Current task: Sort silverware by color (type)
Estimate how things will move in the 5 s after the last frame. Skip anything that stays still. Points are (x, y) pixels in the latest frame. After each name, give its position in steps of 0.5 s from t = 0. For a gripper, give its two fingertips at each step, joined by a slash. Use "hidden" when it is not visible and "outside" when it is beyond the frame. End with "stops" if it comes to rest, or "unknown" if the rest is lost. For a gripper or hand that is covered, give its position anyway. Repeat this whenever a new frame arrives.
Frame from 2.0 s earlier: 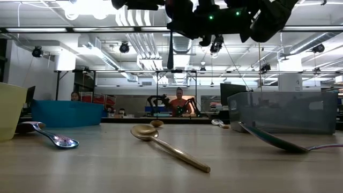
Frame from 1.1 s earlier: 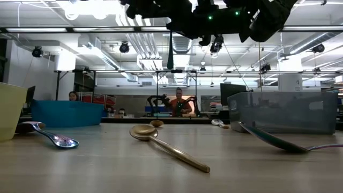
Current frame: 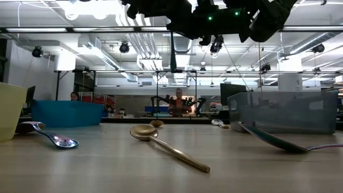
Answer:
iridescent purple spoon: (172, 34) (172, 33) (172, 33) (172, 32) (169, 32) (156, 28) (146, 42) (162, 47) (168, 48) (168, 47) (175, 53)
robot's left gripper: (171, 13)/(179, 10) (170, 17)/(179, 13) (175, 19)/(184, 15) (177, 18)/(180, 17) (178, 19)/(178, 19) (164, 19)/(164, 19) (155, 38)/(155, 38) (171, 40)/(171, 40) (177, 36)/(177, 36) (175, 38)/(177, 36) (162, 44)/(168, 46)
robot's right gripper: (167, 27)/(167, 28) (168, 27)/(169, 28) (169, 26)/(169, 26) (169, 26)/(169, 26) (168, 28)/(169, 28) (166, 28)/(172, 30) (171, 8)/(170, 11) (170, 10)/(170, 13) (170, 11)/(170, 12) (171, 15)/(171, 15) (182, 30)/(183, 30)

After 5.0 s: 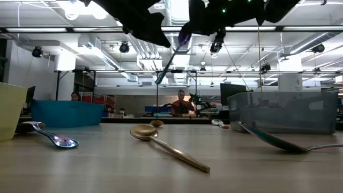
iridescent purple spoon: (175, 53) (174, 52) (172, 52) (164, 55) (117, 63) (89, 72) (67, 81) (55, 89) (59, 93) (62, 97) (58, 112)
robot's left gripper: (162, 44)/(168, 46) (174, 49)/(181, 51) (176, 51)/(176, 51) (170, 57)/(170, 57) (129, 63)/(129, 63) (72, 79)/(72, 79) (56, 91)/(56, 91) (58, 101)/(58, 101) (64, 107)/(64, 107) stops
robot's right gripper: (182, 30)/(183, 30) (183, 30)/(183, 30) (183, 30)/(183, 30) (182, 31)/(186, 33) (196, 35)/(202, 36) (197, 37)/(202, 37) (197, 37)/(202, 37) (198, 38)/(202, 38) stops

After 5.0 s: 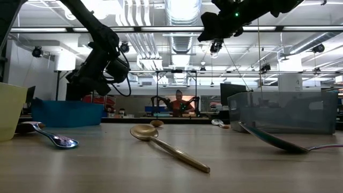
robot's left gripper: (65, 107)/(66, 107) (94, 92)/(96, 92) (135, 50)/(137, 48) (136, 42)/(136, 41) (137, 38)/(137, 39) stops
robot's right gripper: (198, 40)/(203, 40) (197, 43)/(201, 44) (190, 29)/(194, 33) (184, 35)/(187, 38) (185, 57)/(187, 58) (202, 91)/(205, 91) (210, 101)/(219, 100) (210, 115)/(220, 113) (210, 121)/(221, 119) (212, 125)/(223, 123) (215, 128)/(221, 127)

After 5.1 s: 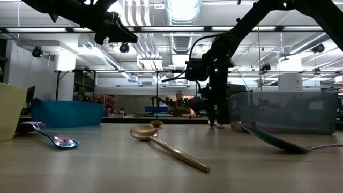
silver spoon with wooden handle: (216, 124) (214, 124) (207, 116) (199, 120) (191, 124) (191, 124) (191, 124) (192, 124) (194, 124) (196, 124) (194, 116)
robot's left gripper: (137, 39)/(137, 41) (137, 39)/(137, 41) (137, 39)/(137, 41) (137, 40)/(137, 41) (137, 40)/(137, 41) (137, 40)/(137, 41) (137, 40)/(137, 41) (144, 50)/(143, 52) stops
robot's right gripper: (214, 128)/(219, 127) (211, 127)/(212, 127) (201, 108)/(201, 108) (188, 82)/(188, 82) (188, 94)/(188, 94) (188, 95)/(189, 95) (186, 105)/(195, 104) (185, 109)/(194, 110) (189, 126)/(198, 126) (191, 130)/(196, 129) (192, 122)/(193, 122)

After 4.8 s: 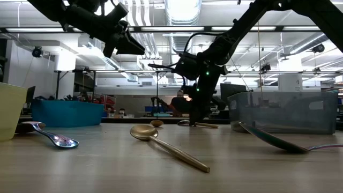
silver spoon with wooden handle: (197, 124) (189, 103) (182, 81) (178, 36) (172, 24) (166, 12) (162, 7) (161, 6) (160, 13) (162, 34) (165, 39)
robot's left gripper: (144, 51)/(144, 53) (144, 51)/(144, 53) (145, 50)/(145, 52) (149, 35)/(147, 36) (152, 15)/(150, 13) (158, 9)/(153, 2) (165, 6)/outside (161, 0)/outside (161, 11)/(161, 11) (163, 42)/(163, 41) (164, 44)/(164, 41)
robot's right gripper: (193, 128)/(194, 128) (187, 106)/(188, 106) (178, 79)/(179, 79) (174, 33)/(175, 34) (171, 10)/(172, 11) outside outside outside (153, 4)/(155, 8) (161, 14)/(164, 18) (164, 20)/(164, 20)

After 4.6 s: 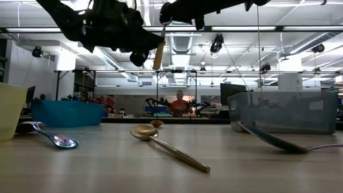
silver spoon with wooden handle: (162, 38) (166, 39) (169, 41) (163, 43) (148, 41) (145, 40) (141, 40) (81, 20) hidden hidden hidden
robot's left gripper: (163, 42)/(163, 42) (165, 44)/(164, 39) (162, 38)/(161, 31) (153, 31)/(155, 26) (147, 41)/(152, 40) (149, 43)/(151, 43) (148, 43)/(149, 43) (86, 28)/(86, 27) outside outside outside
robot's right gripper: (162, 15)/(164, 17) (165, 22)/(165, 22) (181, 22)/(181, 22) (177, 26)/(177, 26) (161, 18)/(161, 19) (160, 17)/(160, 17) (157, 21)/(161, 23) (157, 29)/(164, 32) stops

